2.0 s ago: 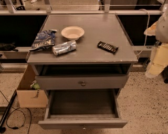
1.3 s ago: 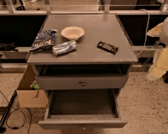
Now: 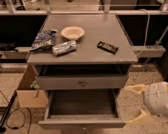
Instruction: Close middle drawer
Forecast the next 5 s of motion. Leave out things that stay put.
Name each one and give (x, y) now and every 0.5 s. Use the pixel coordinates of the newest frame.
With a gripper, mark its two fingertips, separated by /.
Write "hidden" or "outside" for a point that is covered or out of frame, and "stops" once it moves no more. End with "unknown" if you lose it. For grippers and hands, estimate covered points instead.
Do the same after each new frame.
gripper: (124, 88)/(125, 122) (117, 104)/(118, 118) (115, 113)/(115, 116) (114, 113)/(115, 116) (110, 116)/(110, 120) (107, 121)/(107, 124) (112, 123)/(112, 126) (111, 123)/(111, 126) (107, 124)/(108, 126) (107, 125)/(107, 128) (106, 126)/(106, 129)

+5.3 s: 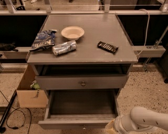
grey wooden drawer with knob: (83, 109) (83, 109) (83, 109) (83, 109) (83, 109) (83, 104) (83, 99) (83, 95) (83, 92) (83, 91) (83, 90)
gripper: (105, 127)/(106, 130) (101, 130)/(102, 133) (100, 131)/(100, 133) (100, 131)/(100, 133) (100, 126)/(99, 133) (103, 120)/(98, 133) (102, 115)/(96, 133) (99, 110)/(95, 123) (98, 107)/(98, 109) (98, 106)/(97, 110) (101, 103)/(95, 116)

